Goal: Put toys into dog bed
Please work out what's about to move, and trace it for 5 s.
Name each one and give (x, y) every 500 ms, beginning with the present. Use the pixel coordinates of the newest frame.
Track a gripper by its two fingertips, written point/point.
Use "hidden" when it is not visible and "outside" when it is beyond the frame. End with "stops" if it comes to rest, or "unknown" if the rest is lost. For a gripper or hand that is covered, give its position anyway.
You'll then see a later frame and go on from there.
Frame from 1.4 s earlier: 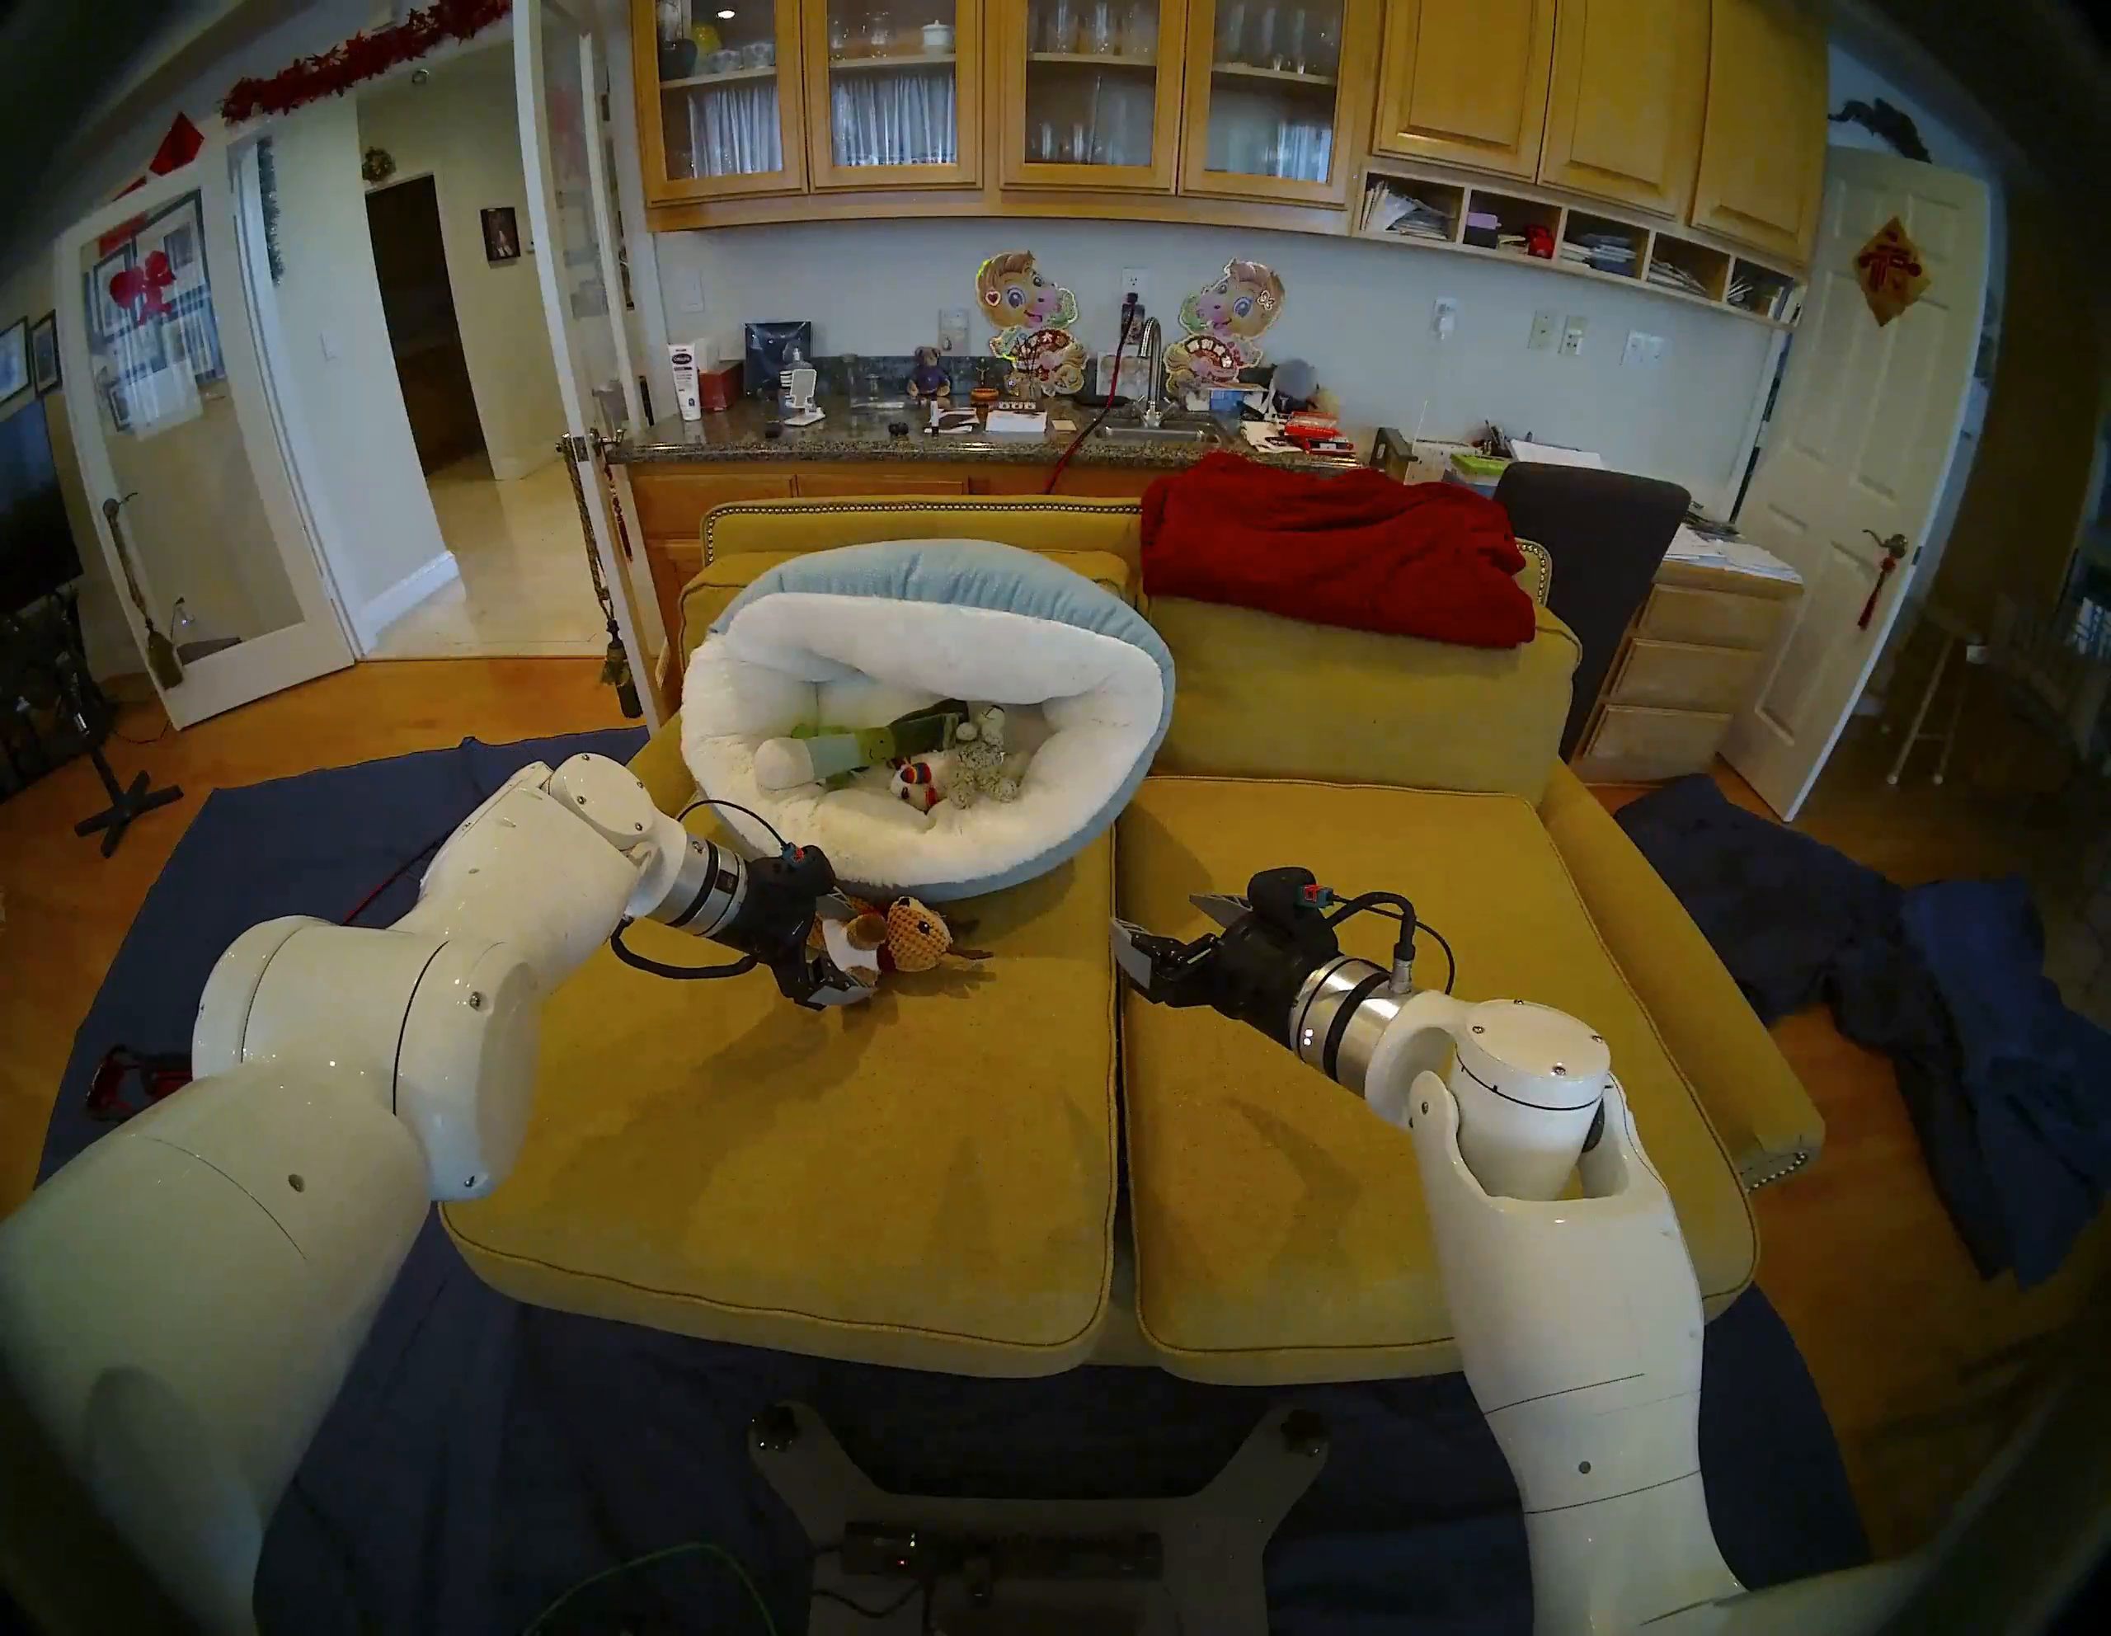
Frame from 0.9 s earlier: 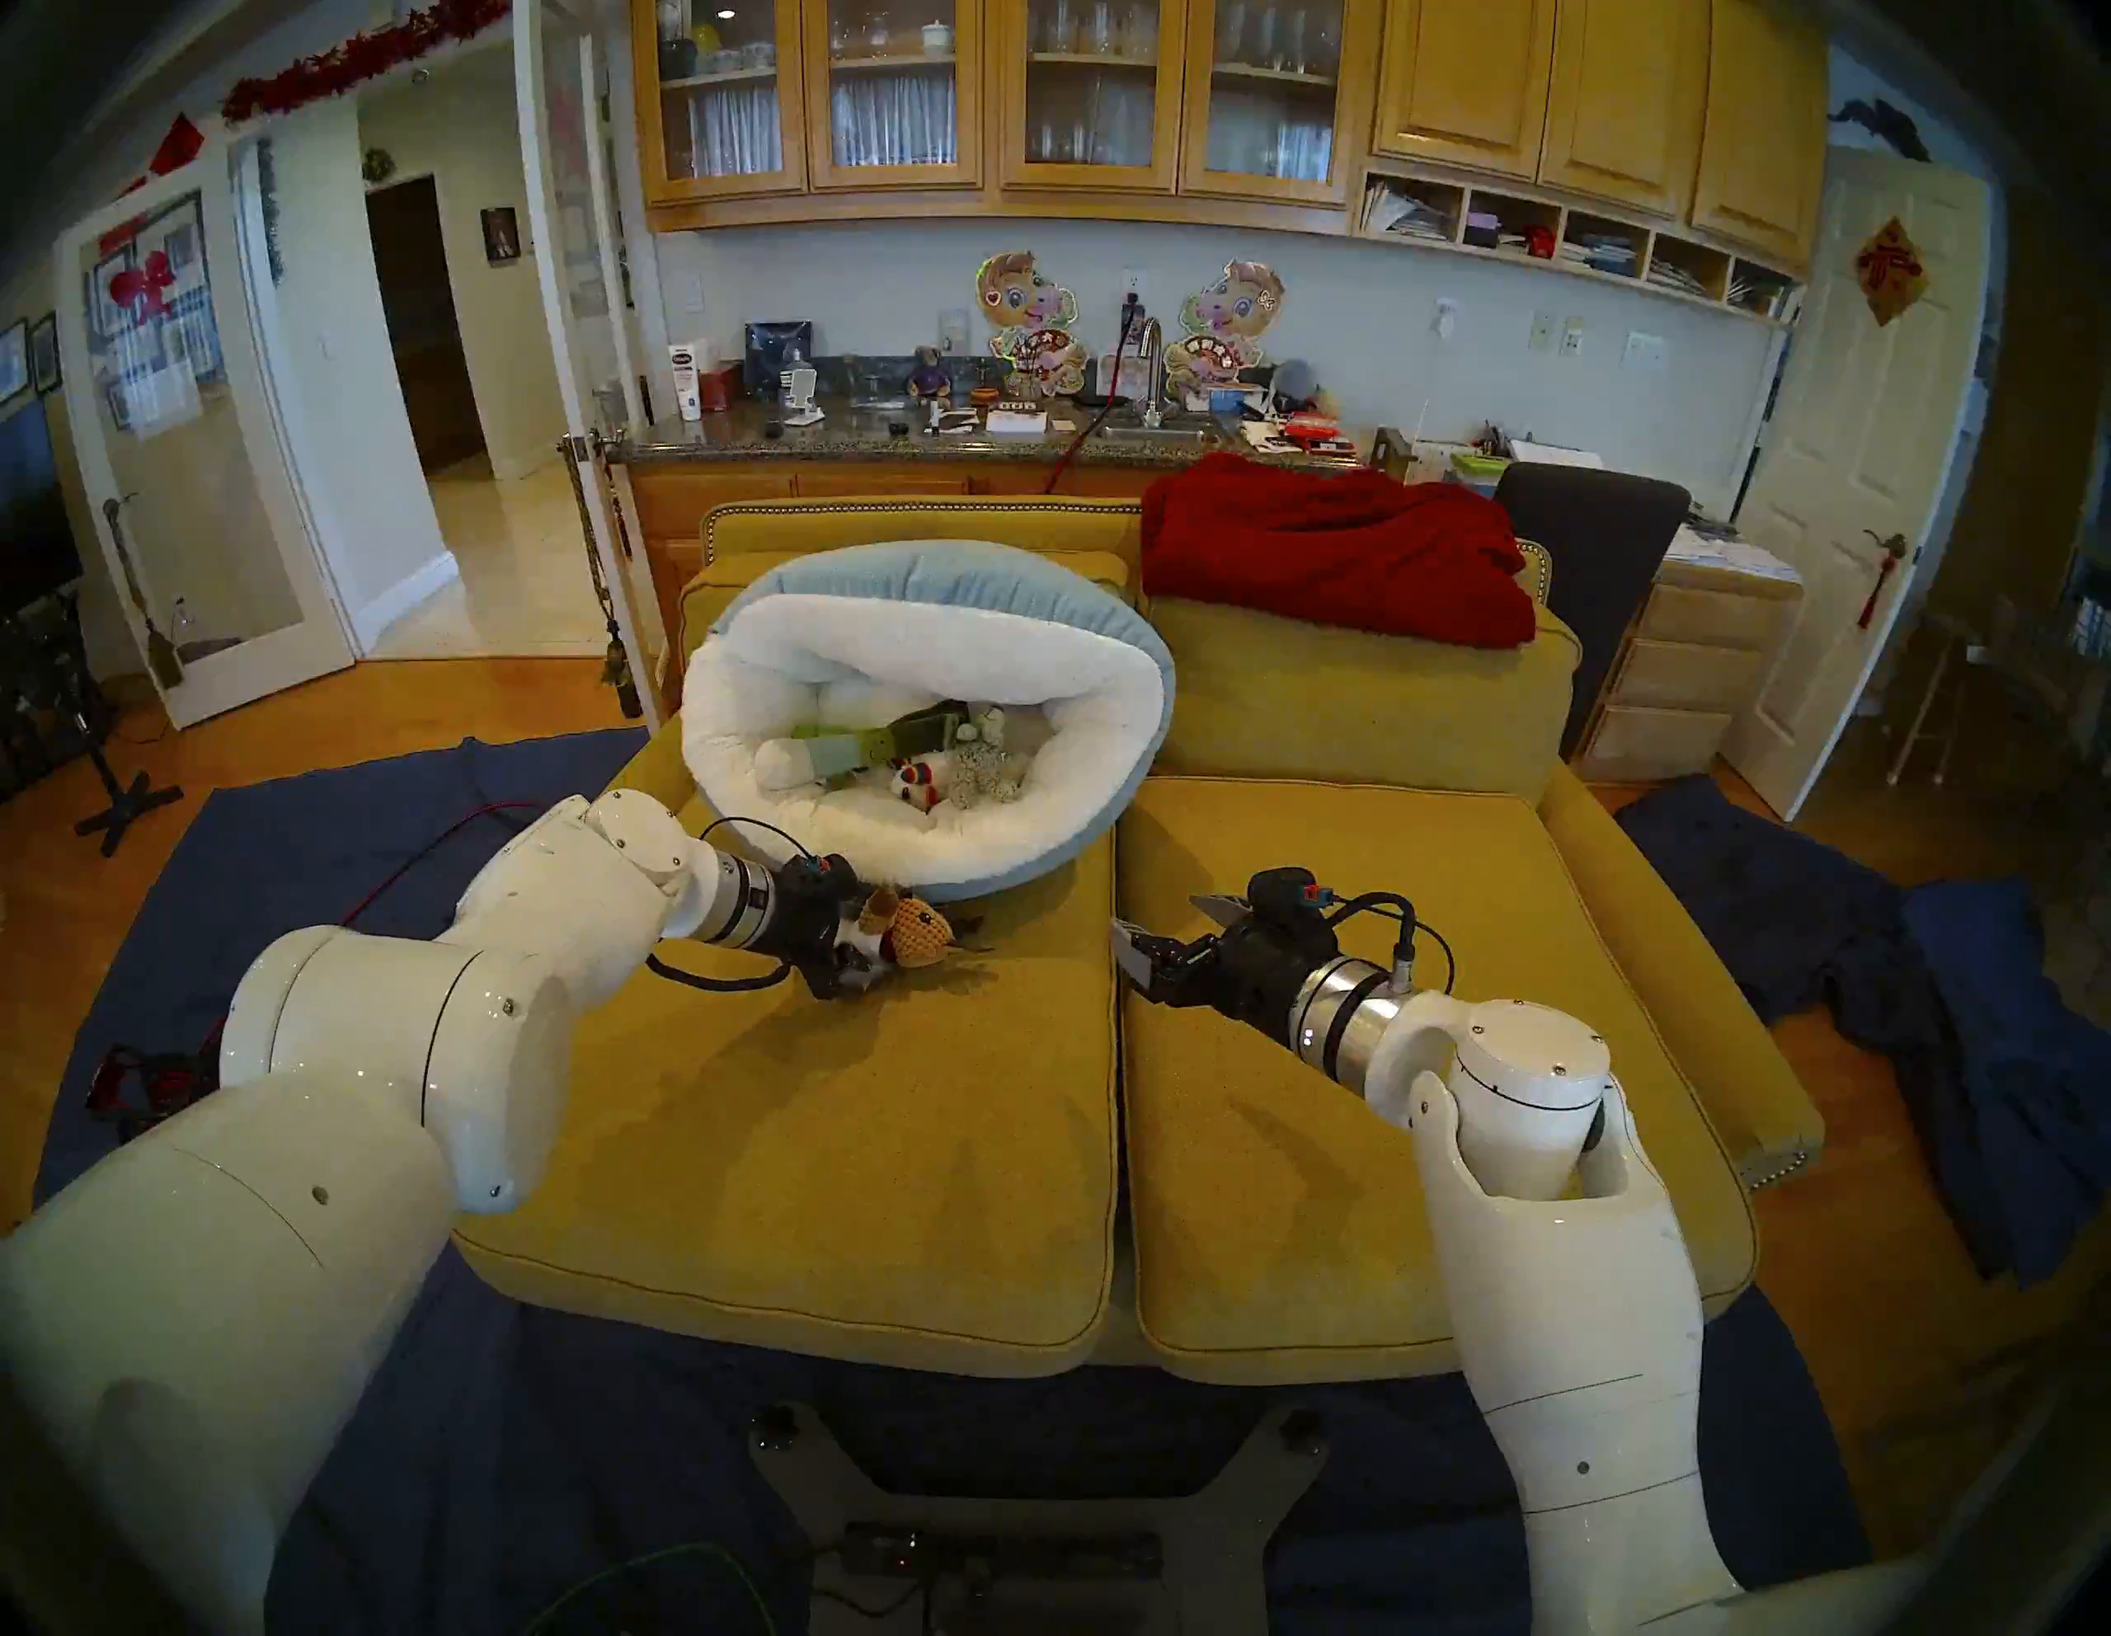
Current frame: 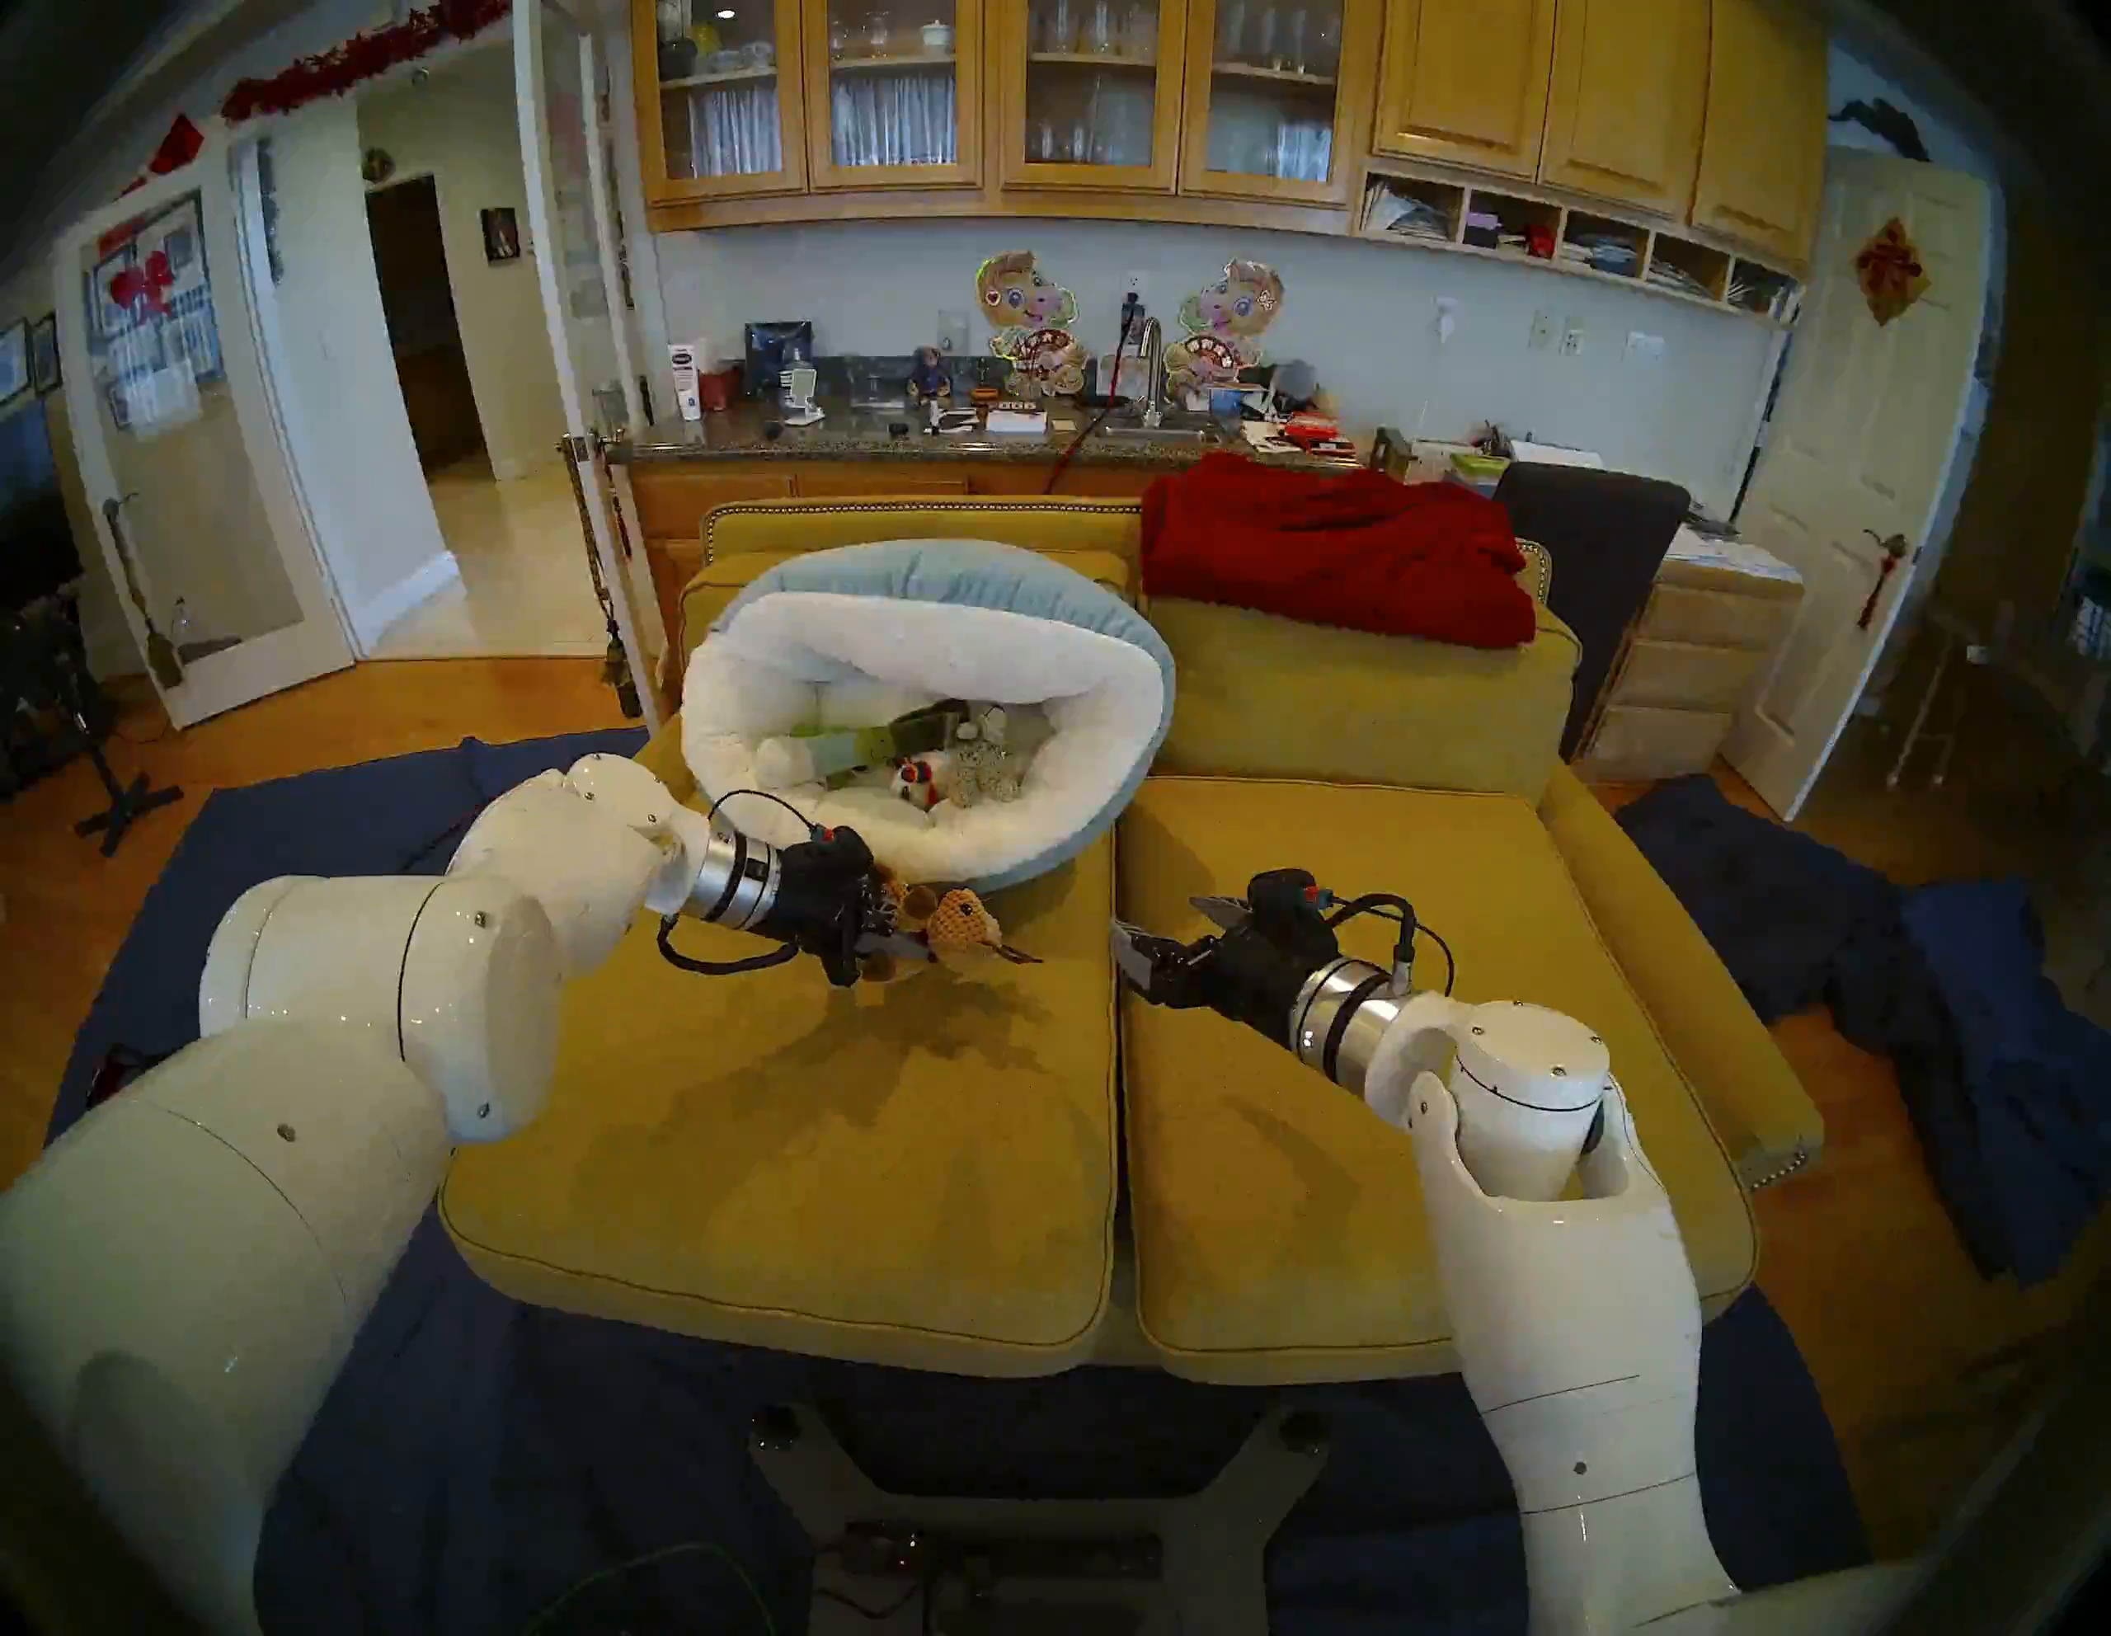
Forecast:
brown and white plush toy: (927, 927) (927, 815) (895, 679) (884, 686) (872, 721) (851, 726) (857, 715) (867, 715) (882, 731) (898, 746) (907, 758)
robot's left gripper: (893, 920)/(895, 929) (889, 821)/(891, 829) (851, 655)/(855, 661) (845, 689)/(851, 695) (836, 732)/(841, 739) (812, 722)/(818, 729) (817, 708)/(824, 714) (840, 717)/(846, 723) (879, 747)/(885, 753) (884, 748)/(895, 758) (859, 741)/(909, 785)

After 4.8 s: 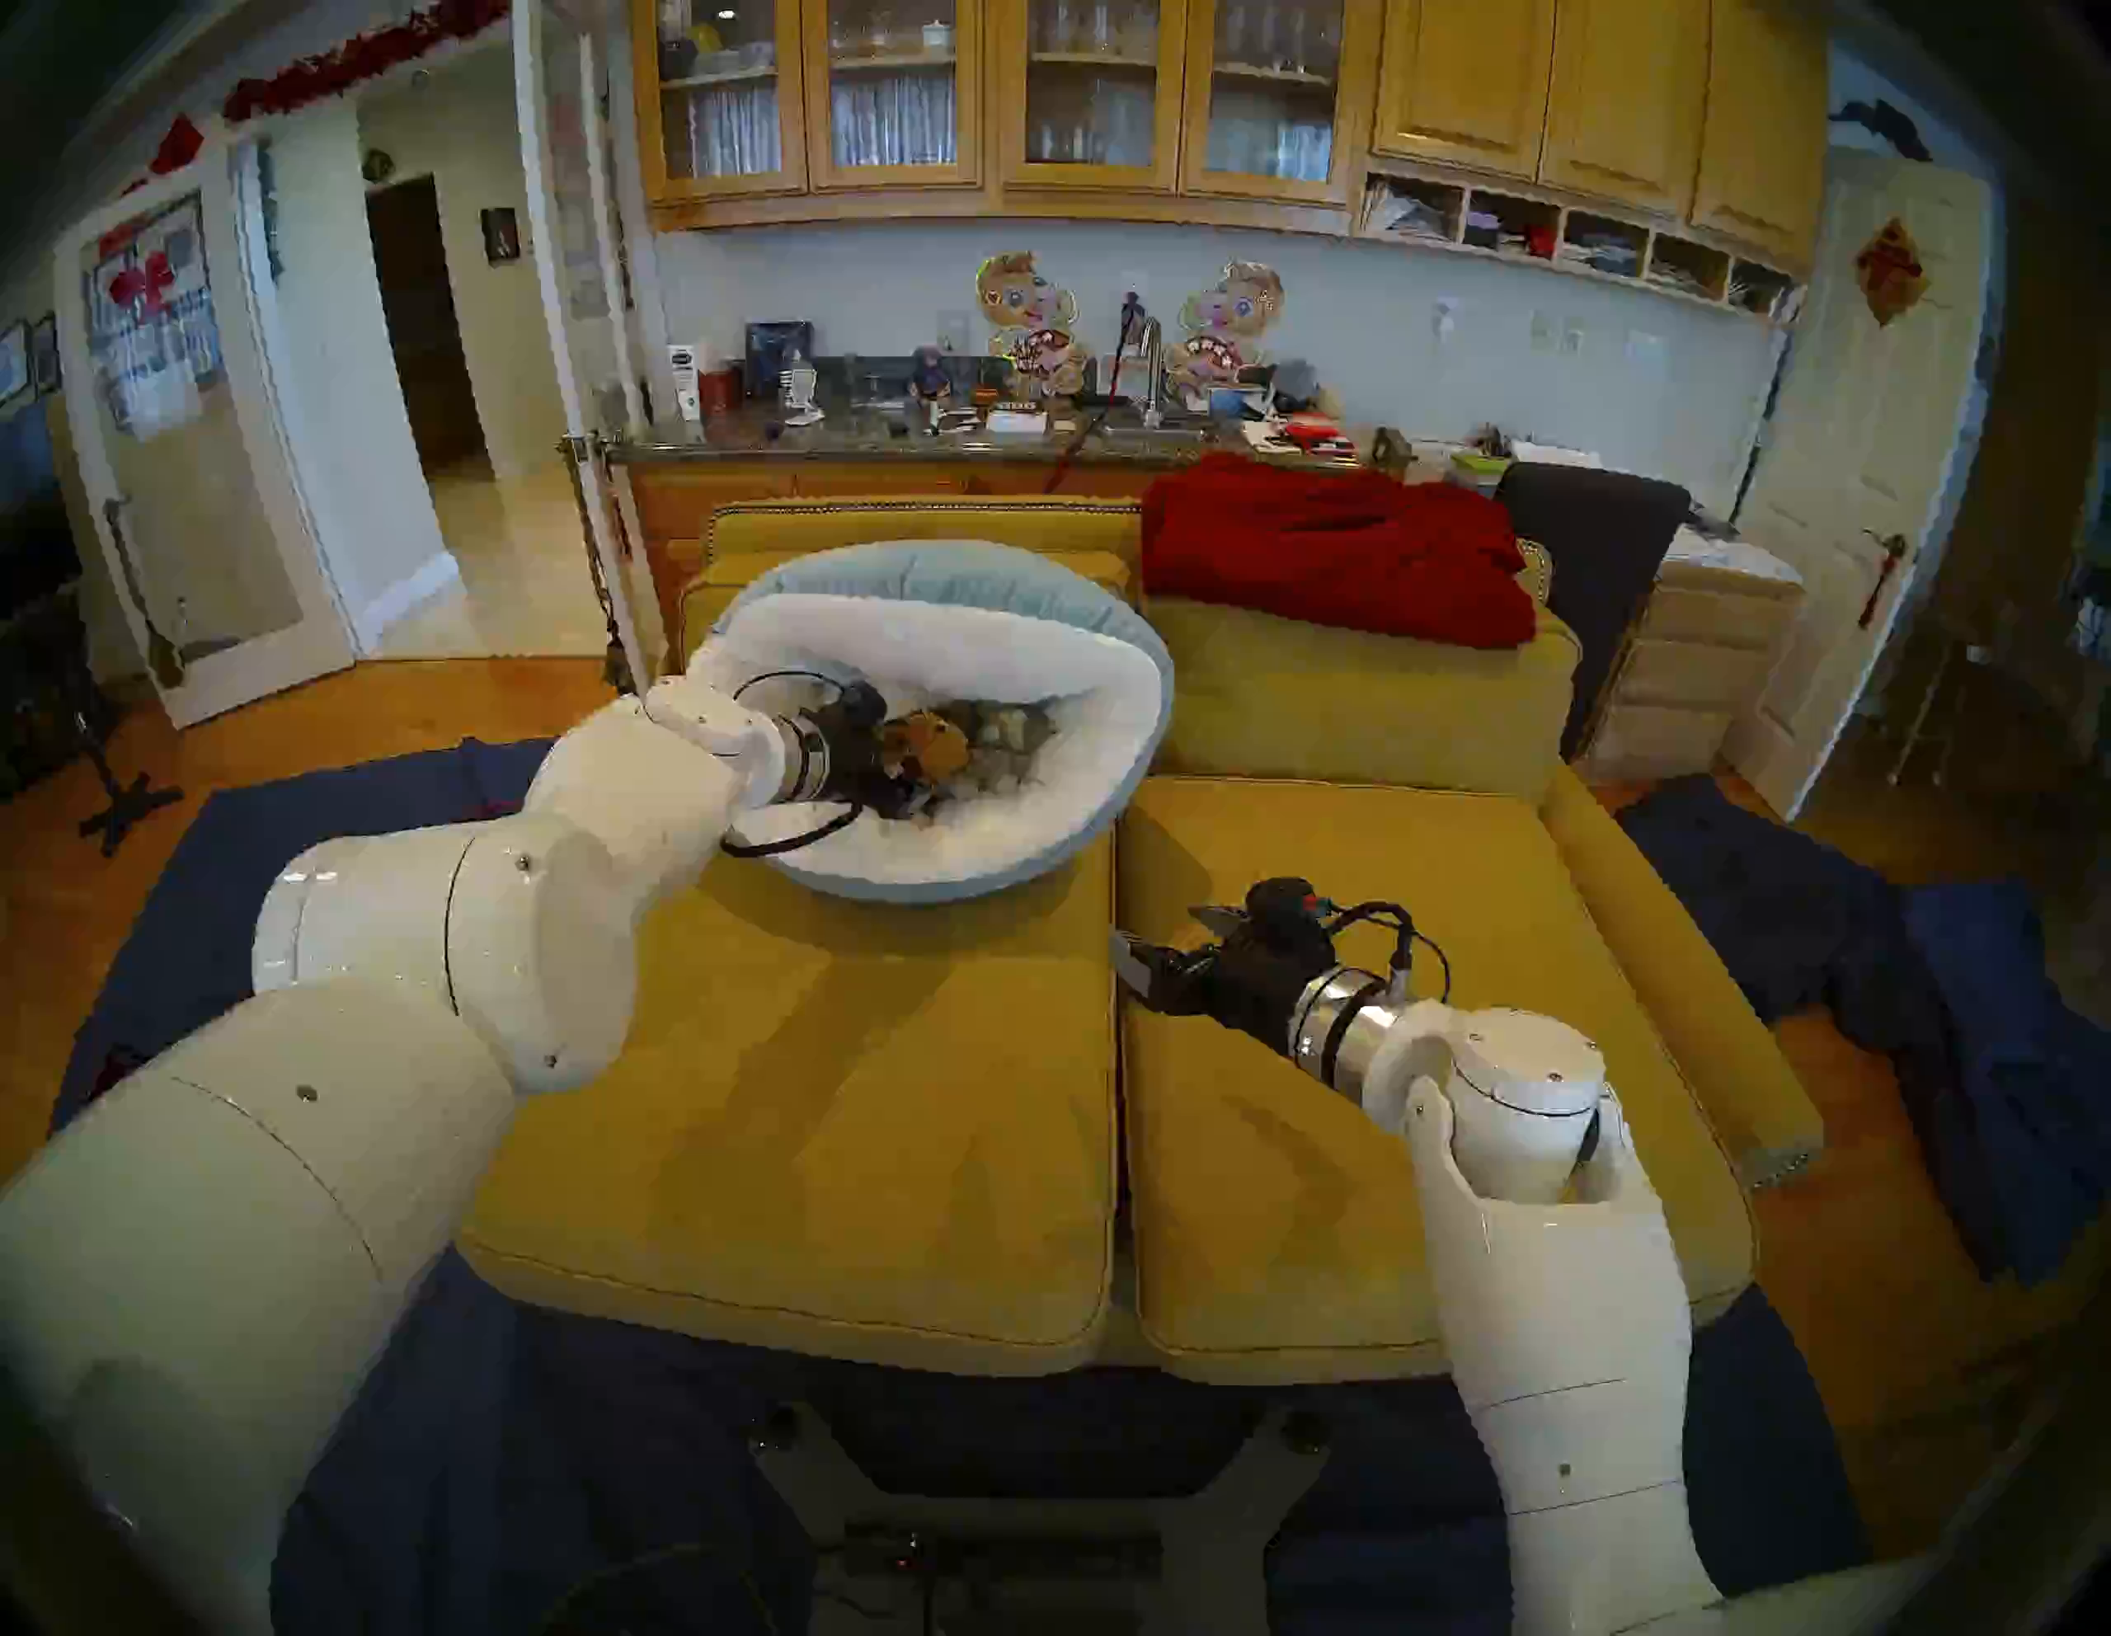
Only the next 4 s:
robot's left gripper: (866, 739)/(906, 775) (860, 739)/(910, 781) (865, 740)/(909, 779) (847, 715)/(893, 753) (838, 697)/(878, 736) (790, 740)/(816, 781) (743, 839)/(765, 881) (771, 864)/(796, 907) (753, 839)/(788, 879)

